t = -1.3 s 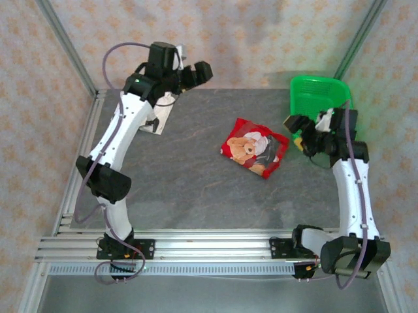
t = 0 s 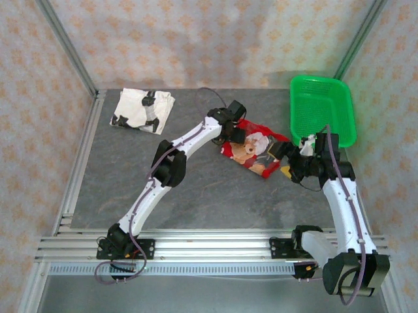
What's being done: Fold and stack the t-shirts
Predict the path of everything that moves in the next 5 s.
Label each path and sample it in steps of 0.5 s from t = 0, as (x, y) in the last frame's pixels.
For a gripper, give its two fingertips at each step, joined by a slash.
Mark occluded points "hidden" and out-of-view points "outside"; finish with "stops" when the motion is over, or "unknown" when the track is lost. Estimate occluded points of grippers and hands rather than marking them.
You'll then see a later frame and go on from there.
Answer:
red teddy bear t-shirt: (255, 147) (254, 147) (234, 142) (208, 127) (182, 114) (161, 108) (148, 105) (139, 109) (134, 110) stops
robot's left gripper: (223, 138)/(239, 140) (232, 139)/(232, 139) (212, 132)/(212, 132) (196, 112)/(196, 112) (166, 96)/(166, 96) (141, 88)/(141, 88) (127, 87)/(127, 87) (114, 102)/(114, 102) (102, 120)/(111, 112) (90, 98)/(106, 87) (160, 98)/(161, 97)
robot's right gripper: (269, 152)/(281, 168) (270, 152)/(281, 168) (270, 151)/(281, 167) (270, 142)/(279, 160) (261, 139)/(271, 156) (252, 137)/(263, 154) (249, 136)/(260, 153) (238, 127)/(250, 144) (206, 124)/(221, 138) (194, 114)/(209, 128) (202, 119)/(217, 133)

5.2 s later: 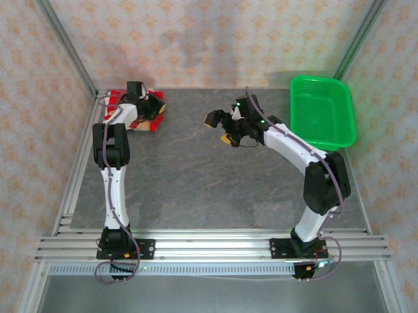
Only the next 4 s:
robot's left gripper: (163, 106)/(164, 104) (161, 104)/(162, 102) (153, 98)/(154, 97) (157, 121)/(157, 120) (139, 101)/(141, 97) (102, 132)/(115, 121) (104, 163)/(125, 151) (117, 155)/(139, 148) (122, 149)/(144, 145)
robot's right gripper: (206, 124)/(221, 137) (212, 124)/(227, 137) (213, 125)/(229, 138) (217, 125)/(232, 138) (239, 130)/(255, 144) (292, 149)/(309, 165) (301, 166)/(320, 180) (303, 146)/(323, 158) (289, 141)/(310, 149)

